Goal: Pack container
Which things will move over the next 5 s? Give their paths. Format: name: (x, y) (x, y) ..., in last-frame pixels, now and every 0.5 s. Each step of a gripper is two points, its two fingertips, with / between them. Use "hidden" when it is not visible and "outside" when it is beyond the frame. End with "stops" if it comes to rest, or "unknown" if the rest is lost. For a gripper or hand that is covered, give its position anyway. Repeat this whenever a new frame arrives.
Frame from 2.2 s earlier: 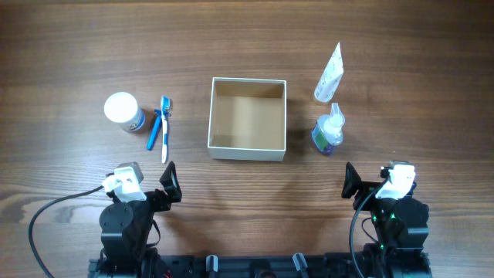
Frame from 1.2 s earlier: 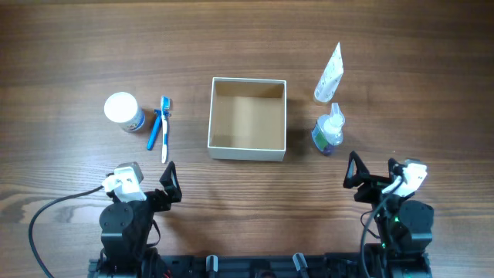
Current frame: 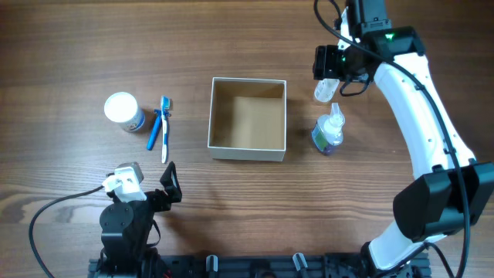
white squeeze tube: (330, 76) (330, 76) (329, 76) (329, 64) (289, 81) (274, 91) stops
robot's right gripper: (317, 71)/(347, 73) (334, 62)/(342, 63) (331, 65)/(340, 66) (346, 51)/(348, 51) (293, 80)/(295, 80) (278, 84)/(280, 84) (272, 71)/(307, 74) (338, 97)/(375, 103) (322, 125)/(351, 127) (326, 126)/(340, 127) (329, 129)/(345, 129)

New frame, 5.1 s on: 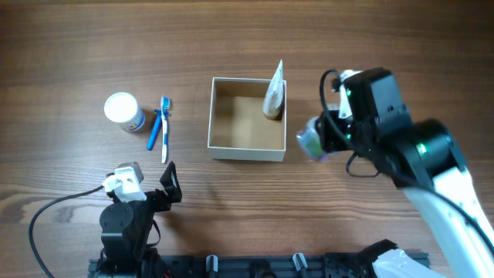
clear soap pump bottle: (319, 136) (276, 125) (234, 115) stops
white jar with blue label: (124, 111) (124, 111) (124, 111) (124, 111) (124, 111) (124, 111) (124, 111) (124, 108) (125, 93) (165, 66) (229, 86)
robot's left gripper: (135, 169)/(171, 164) (135, 169)/(171, 164) (135, 169)/(172, 164) (135, 169)/(171, 164) (135, 163)/(172, 159) (108, 126)/(149, 113) (99, 91)/(136, 73) (105, 114)/(139, 99) (109, 113)/(136, 103) (147, 63)/(181, 60) (217, 80)/(247, 86)
robot's right gripper: (318, 127)/(335, 125) (256, 102)/(267, 99) (255, 107)/(267, 103) (335, 75)/(376, 89) (368, 71)/(404, 95) stops

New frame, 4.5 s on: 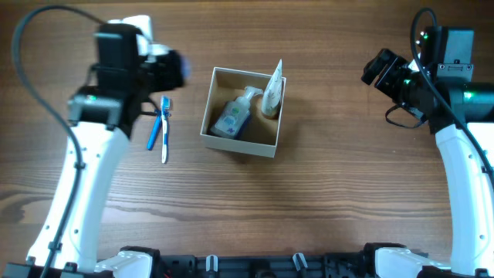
white jar with blue label: (165, 66) (229, 86) (229, 88) (229, 88) (229, 88) (229, 88) (229, 88) (229, 88) (229, 88) (229, 88) hidden
blue razor: (156, 128) hidden (156, 128) hidden hidden (156, 128) (156, 128) (156, 128) (153, 127) (161, 105) (217, 84)
robot's left gripper: (147, 63)/(181, 60) (217, 80)/(247, 86) (216, 81)/(251, 88) (218, 76)/(254, 84) (178, 79)/(217, 82) (139, 118)/(173, 111) (132, 128)/(158, 123) (135, 131)/(159, 126) (145, 133)/(154, 132) (145, 135)/(148, 135) (222, 85)/(225, 86)

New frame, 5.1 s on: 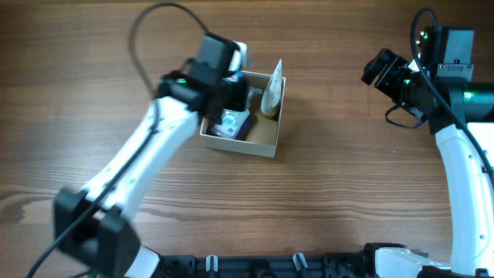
blue razor: (241, 85) (258, 114) stops
blue and white toothbrush: hidden hidden (164, 130) (164, 130) (200, 104) (237, 79) (245, 108) (245, 110) stops
robot's left gripper: (240, 91)/(243, 91) (226, 100)/(252, 104) (146, 112)/(175, 108) (163, 128)/(173, 126) (164, 119)/(164, 119) (244, 78)/(244, 78) (241, 88)/(255, 93) (107, 69)/(155, 65) (76, 89)/(123, 78) stops
robot's right gripper: (367, 71)/(403, 95) (367, 71)/(403, 95) (367, 71)/(403, 95) (367, 71)/(403, 95) (367, 71)/(403, 95) (367, 71)/(403, 95) (367, 71)/(403, 95) (367, 71)/(403, 95) (367, 71)/(403, 95) (376, 80)/(415, 102) (371, 147)/(416, 154)

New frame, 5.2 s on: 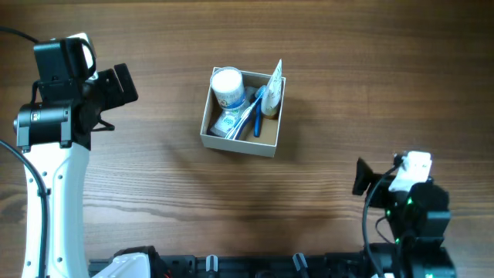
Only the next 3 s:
robot's left gripper: (77, 89)/(124, 78) (77, 89)/(124, 78) (77, 89)/(124, 78) (75, 91)/(123, 80) (78, 136)/(127, 125) (127, 169)/(166, 163) (129, 170)/(167, 165)
robot's right gripper: (359, 164)/(401, 168) (352, 173)/(391, 176) stops

